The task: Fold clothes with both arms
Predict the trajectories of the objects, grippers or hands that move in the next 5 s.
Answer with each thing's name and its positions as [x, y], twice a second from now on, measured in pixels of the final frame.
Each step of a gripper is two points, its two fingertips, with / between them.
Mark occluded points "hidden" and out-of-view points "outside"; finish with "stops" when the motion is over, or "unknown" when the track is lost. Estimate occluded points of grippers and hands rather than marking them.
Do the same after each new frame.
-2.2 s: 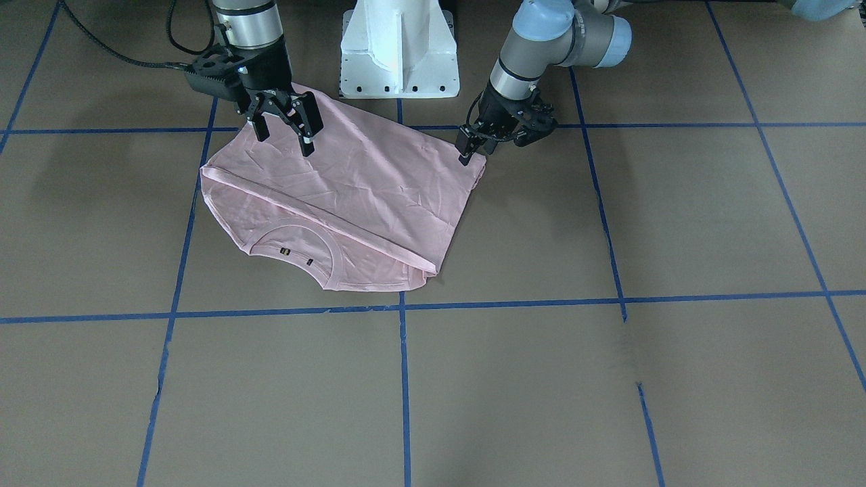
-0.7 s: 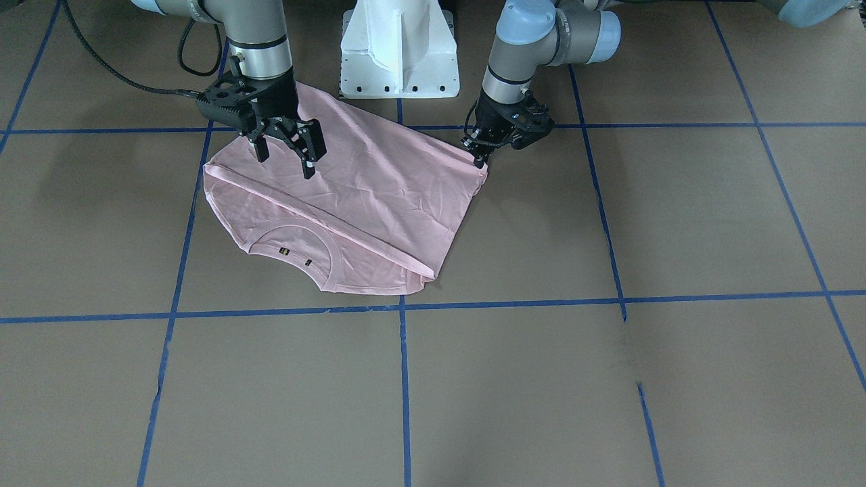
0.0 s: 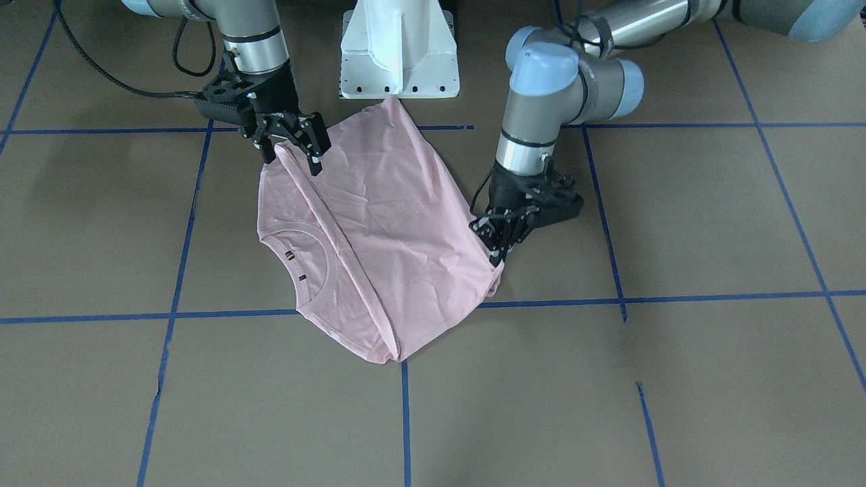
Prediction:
pink T-shirt: [376, 233] [385, 253] [395, 274] [399, 284] stops
robot's left gripper: [498, 258]/[497, 258] [491, 368]/[489, 368] [507, 375]/[482, 382] [529, 341]/[505, 346] [540, 333]/[516, 338] [541, 333]/[517, 338] [540, 332]/[517, 337] [541, 332]/[517, 338] [546, 327]/[522, 331] [554, 317]/[530, 321] [554, 317]/[530, 321]
robot's right gripper: [317, 175]/[274, 164] [323, 177]/[280, 169] [346, 183]/[303, 176] [368, 169]/[324, 166] [373, 165]/[329, 162] [366, 168]/[323, 166] [355, 169]/[311, 168] [306, 169]/[260, 169] [317, 185]/[270, 186] [351, 204]/[304, 204] [344, 212]/[297, 212]

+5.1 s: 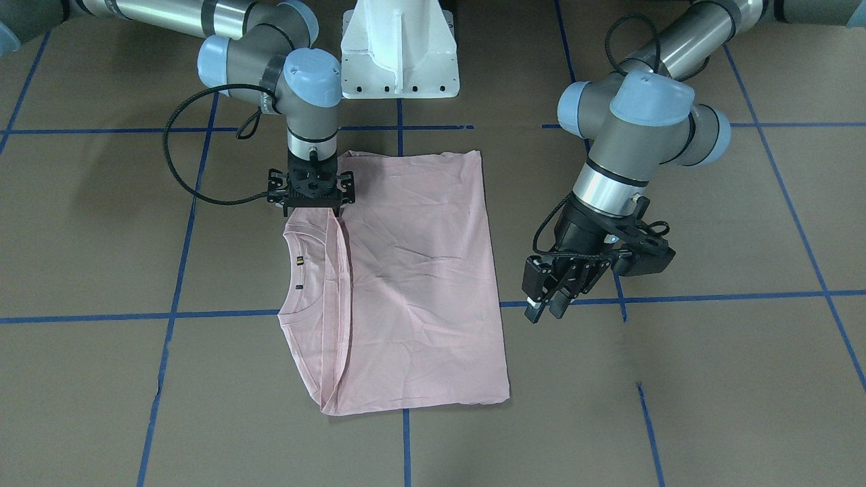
robot's left gripper: [554, 317]/[530, 321] [553, 316]/[530, 319] [554, 314]/[531, 317] [555, 314]/[532, 317] [554, 313]/[531, 317] [554, 313]/[531, 317] [551, 309]/[528, 312] [500, 212]/[481, 215] [467, 151]/[449, 158] [479, 139]/[462, 149] [482, 143]/[464, 153]
robot's right gripper: [336, 216]/[289, 216] [289, 233]/[238, 234] [340, 210]/[299, 202] [354, 186]/[327, 174] [346, 183]/[320, 170] [338, 182]/[324, 175] [335, 172]/[334, 171] [335, 162]/[334, 161] stops

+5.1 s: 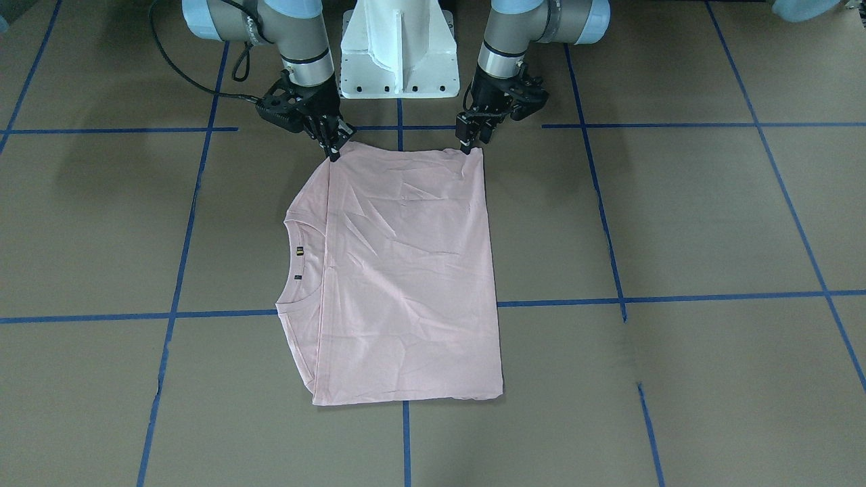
pink T-shirt: [395, 277] [395, 277] [395, 277] [395, 277] [391, 250] [389, 237] [391, 260] [393, 283] stops
robot's left gripper: [482, 145]/[465, 155] [485, 151]/[468, 161] [484, 154]/[467, 163] [471, 158]/[469, 159] [459, 136]/[458, 136] [462, 117]/[461, 118] [481, 210]/[479, 210] [488, 257]/[486, 257] [524, 354]/[501, 361] [537, 351]/[491, 361] [486, 257]/[457, 264]
robot's right gripper: [336, 162]/[334, 161] [336, 162]/[334, 161] [335, 163]/[334, 162] [334, 164]/[333, 163] [334, 155]/[333, 154] [320, 138]/[318, 137] [336, 225]/[334, 224] [337, 275]/[335, 274] [342, 380]/[322, 370] [337, 395]/[290, 375] [332, 365]/[285, 348]

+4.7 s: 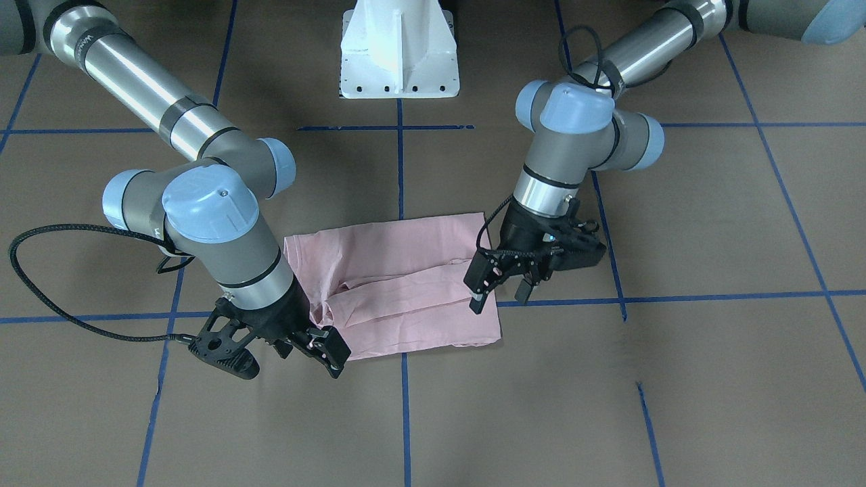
robot's left gripper: [519, 308]/[476, 316] [467, 239]/[454, 243] [468, 252]/[467, 252] [470, 266]/[470, 266] [468, 260]/[468, 260] [466, 252]/[466, 252] [474, 260]/[474, 260] [480, 276]/[480, 276] [480, 295]/[479, 295] [560, 310]/[559, 310] [715, 311]/[714, 311]
robot's right gripper: [338, 376]/[290, 358] [326, 359]/[279, 343] [325, 352]/[279, 337] [329, 349]/[283, 334] [332, 346]/[286, 332] [334, 345]/[288, 331] [334, 344]/[289, 330] [335, 343]/[289, 329] [333, 344]/[287, 330] [249, 371]/[203, 354] [58, 375]/[9, 366]

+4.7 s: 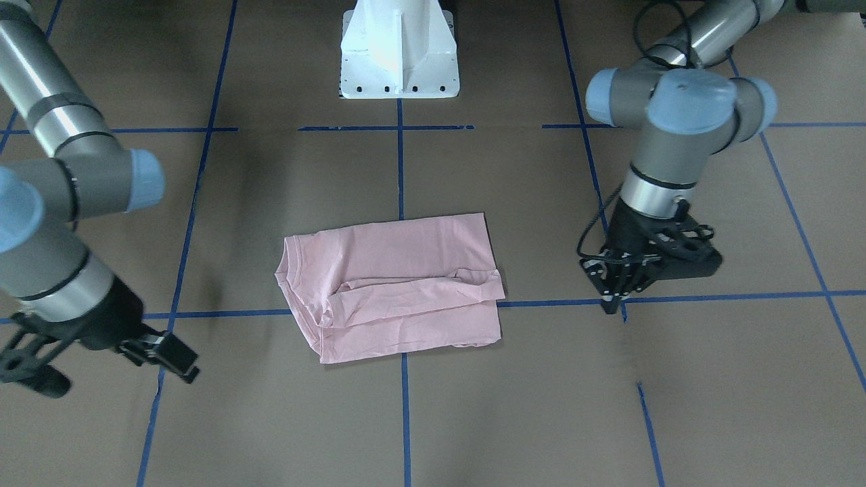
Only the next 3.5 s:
robot's left gripper: [613, 312]/[613, 312] [816, 307]/[815, 307] outside outside outside outside stops
robot's right gripper: [176, 381]/[129, 366] outside outside outside outside stops

